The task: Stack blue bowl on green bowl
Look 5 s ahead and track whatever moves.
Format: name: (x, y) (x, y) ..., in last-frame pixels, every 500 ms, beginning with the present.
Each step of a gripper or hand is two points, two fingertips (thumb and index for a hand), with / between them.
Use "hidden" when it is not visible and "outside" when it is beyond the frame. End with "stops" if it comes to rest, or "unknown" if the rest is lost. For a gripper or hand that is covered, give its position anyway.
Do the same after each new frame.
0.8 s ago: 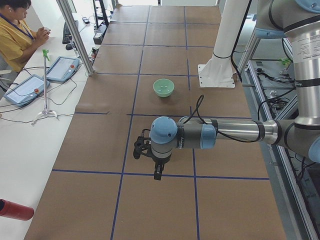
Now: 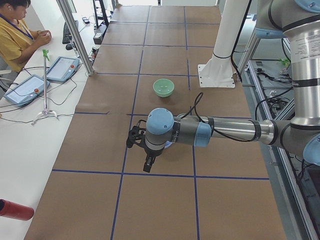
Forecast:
blue bowl: (162, 141) (162, 141) (162, 141) (162, 141) (160, 133) (158, 124) (157, 114) (157, 86) (159, 85) (161, 85) (163, 85)
robot gripper: (146, 172)/(150, 166) (151, 165)/(153, 160) (155, 159)/(157, 153) (161, 156)/(162, 150) (161, 146)/(162, 141) (161, 136)/(161, 132) (161, 123)/(161, 121) (164, 92)/(164, 90) (167, 91)/(166, 89) stops
human hand on the left: (46, 32)/(50, 34) (46, 33)/(50, 34) (46, 33)/(50, 35) (46, 33)/(50, 35) (47, 34)/(51, 35) (47, 34)/(51, 35) (47, 34)/(51, 35) (47, 34)/(51, 35) (46, 37)/(50, 38) (45, 40)/(49, 41) (45, 42)/(49, 43)
human hand on the right: (46, 32)/(50, 32) (46, 32)/(49, 31) (45, 32)/(48, 31) (45, 32)/(48, 30) (46, 32)/(49, 31) (47, 32)/(51, 31) (47, 32)/(52, 32) (47, 32)/(52, 32) (49, 33)/(54, 32) (51, 34)/(56, 31) (55, 28)/(60, 26)

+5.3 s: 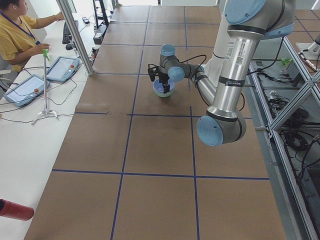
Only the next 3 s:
robot gripper: (166, 93)/(166, 89) (151, 124)/(152, 119) (142, 147)/(144, 142) (145, 157)/(147, 152) (149, 167)/(151, 161) (151, 174)/(154, 169) (151, 174)/(154, 169)
human hand on the right: (61, 20)/(66, 17) (54, 25)/(59, 23) (50, 30)/(54, 28) (48, 34)/(52, 35) (47, 39)/(51, 41) (45, 43)/(49, 46) (45, 43)/(49, 46)

